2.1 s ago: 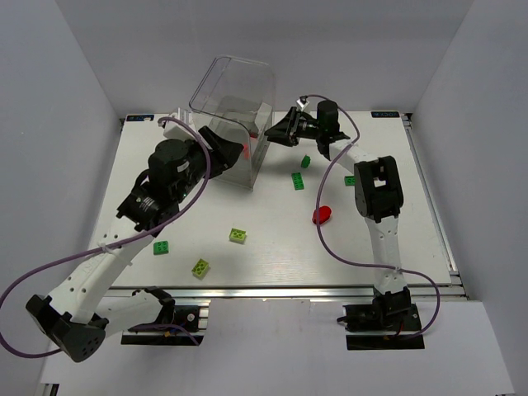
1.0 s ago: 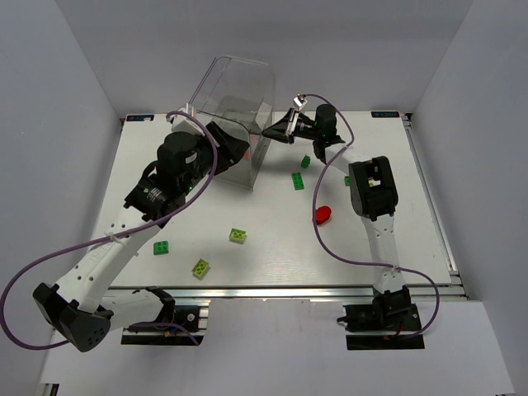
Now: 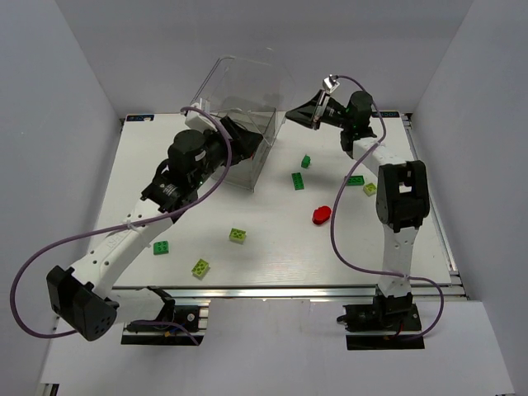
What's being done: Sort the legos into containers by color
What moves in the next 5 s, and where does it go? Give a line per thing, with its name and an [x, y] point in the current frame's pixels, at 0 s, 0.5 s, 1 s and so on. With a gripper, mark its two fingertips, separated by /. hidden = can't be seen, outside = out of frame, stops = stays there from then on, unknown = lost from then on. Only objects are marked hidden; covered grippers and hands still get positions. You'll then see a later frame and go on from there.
red rounded lego: [322, 215] [322, 215] [322, 215] [322, 215] [322, 215] [322, 215] [322, 215] [317, 210] [300, 181] [269, 146] [262, 135]
robot's left gripper: [243, 141]/[261, 135] [253, 136]/[272, 132] [267, 121]/[274, 119] [268, 117]/[269, 117] [265, 108]/[266, 108] [263, 107]/[263, 107] [259, 107]/[260, 107] stops
robot's right gripper: [285, 114]/[285, 115] [287, 111]/[287, 111] [287, 109]/[287, 109] [288, 105]/[289, 114] [301, 155]/[307, 140] [331, 227]/[320, 205] [325, 227]/[311, 207] [324, 220]/[316, 208] [301, 187]/[298, 175] [267, 151]/[271, 147] [257, 135]/[261, 139]

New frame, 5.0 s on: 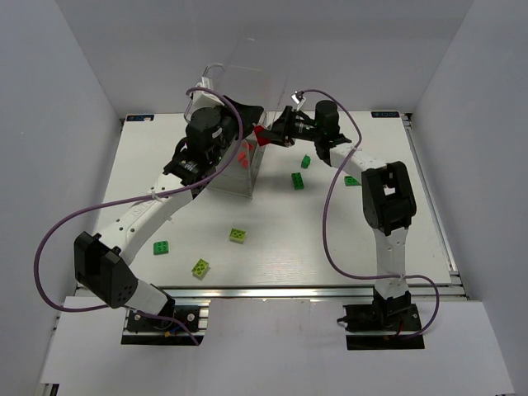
clear plastic container with lid and drawers: [233, 123] [233, 123] [232, 124] [231, 124] [230, 125] [229, 129] [228, 129] [227, 130] [224, 132] stops
red rounded lego: [262, 135] [252, 135] [246, 138] [230, 148] hidden hidden hidden hidden [213, 144] stops
robot's left gripper: [258, 107]/[259, 107] [258, 107]/[258, 106] [257, 107]/[257, 107] [256, 108]/[256, 107] [255, 110]/[255, 110] [246, 122]/[249, 119] [241, 129]/[255, 114] [242, 139]/[261, 120] [217, 173]/[239, 155] [214, 179]/[236, 162] [214, 181]/[236, 164]
robot's right gripper: [257, 135]/[261, 139] [242, 130]/[246, 135] [241, 132]/[246, 137] [240, 131]/[247, 139] [255, 143]/[255, 143] [273, 134]/[273, 134] [268, 120]/[268, 120] [269, 121]/[269, 121] [276, 129]/[277, 129] [261, 156]/[267, 158] [256, 157]/[260, 159]

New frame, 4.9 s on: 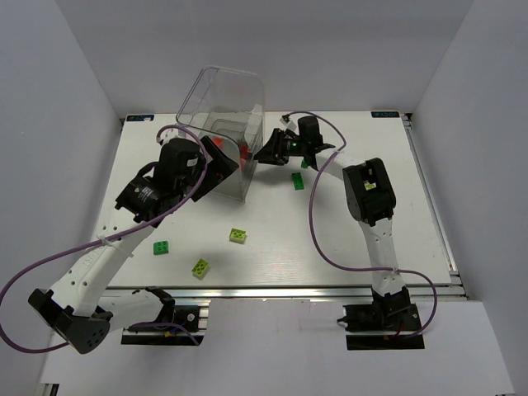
robot's left gripper: [213, 182]/[236, 165] [214, 184]/[236, 167] [211, 185]/[233, 168] [212, 185]/[234, 168] [214, 183]/[236, 167] [218, 185]/[239, 169] [217, 191]/[238, 176] [225, 202]/[236, 194] [226, 217]/[227, 216] [200, 259]/[215, 242] [195, 284]/[211, 261]
robot's right gripper: [254, 157]/[259, 160] [258, 153]/[263, 156] [255, 149]/[258, 152] [252, 152]/[255, 155] [252, 155]/[253, 155] [254, 155]/[254, 155] [265, 157]/[265, 157] [276, 158]/[279, 162] [283, 165]/[292, 166] [312, 166]/[319, 155] [306, 187]/[310, 170]

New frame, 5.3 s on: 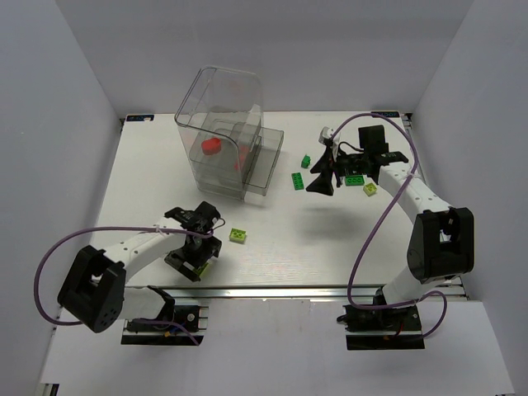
lime lego brick: [200, 268] [202, 266] hidden hidden hidden hidden hidden hidden hidden [263, 163] [263, 163]
robot's left gripper: [198, 279]/[214, 257] [195, 270]/[206, 259] [222, 231]/[236, 225] [265, 223]/[279, 228] [268, 162]/[282, 170] [254, 152]/[267, 160] [252, 150]/[268, 159] [271, 159]/[273, 160] [248, 201]/[267, 203] [227, 236]/[250, 235] [224, 240]/[247, 239]
robot's right gripper: [306, 188]/[310, 172] [307, 191]/[311, 175] [307, 192]/[311, 177] [308, 191]/[313, 175] [317, 179]/[326, 165] [320, 181]/[331, 167] [320, 183]/[331, 170] [335, 178]/[347, 171] [365, 184]/[385, 176] [366, 194]/[382, 186] [366, 194]/[368, 193]

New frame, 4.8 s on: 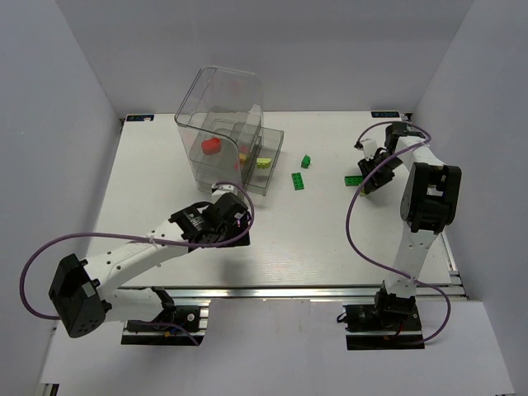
small lime lego brick: [365, 191] [361, 189] [356, 186] hidden hidden [273, 142] [261, 151] [260, 151] [260, 152] [260, 152] hidden
robot's left gripper: [224, 241]/[246, 239] [223, 241]/[245, 239] [222, 243]/[244, 240] [222, 244]/[244, 241] [220, 248]/[242, 245] [215, 251]/[240, 246] [219, 246]/[245, 241] [221, 242]/[247, 238] [227, 236]/[243, 234] [242, 229]/[258, 230] [269, 167]/[286, 171]
robot's right gripper: [366, 193]/[371, 191] [360, 193]/[364, 192] [354, 193]/[370, 185] [351, 191]/[360, 186] [337, 183]/[341, 179] [271, 146]/[276, 141] [261, 146]/[270, 138] [274, 148]/[288, 137] [292, 150]/[307, 141] [305, 152]/[313, 147] [321, 157]/[321, 157]

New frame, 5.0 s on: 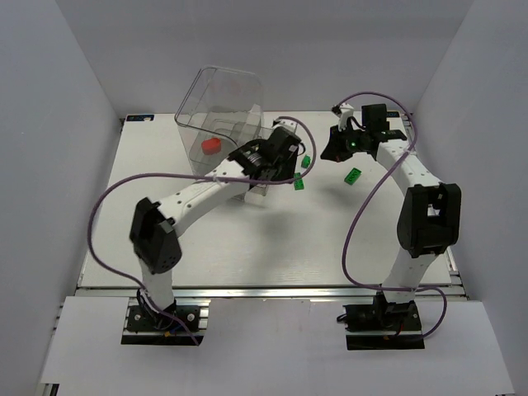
robot's left gripper: [269, 170]/[286, 174] [258, 165]/[273, 171] [254, 163]/[272, 171] [272, 162]/[272, 162] [235, 174]/[246, 174] [218, 194]/[231, 190] [218, 198]/[231, 193] [218, 198]/[232, 194] [218, 199]/[232, 195] stops
robot's right gripper: [321, 157]/[321, 157] [325, 159]/[325, 159] [320, 163]/[329, 159] [318, 167]/[318, 167] [283, 157]/[283, 157] [269, 156]/[270, 156] [254, 159]/[259, 160] [254, 160]/[260, 162] [252, 163]/[256, 165] [251, 164]/[253, 166] [251, 166]/[251, 166]

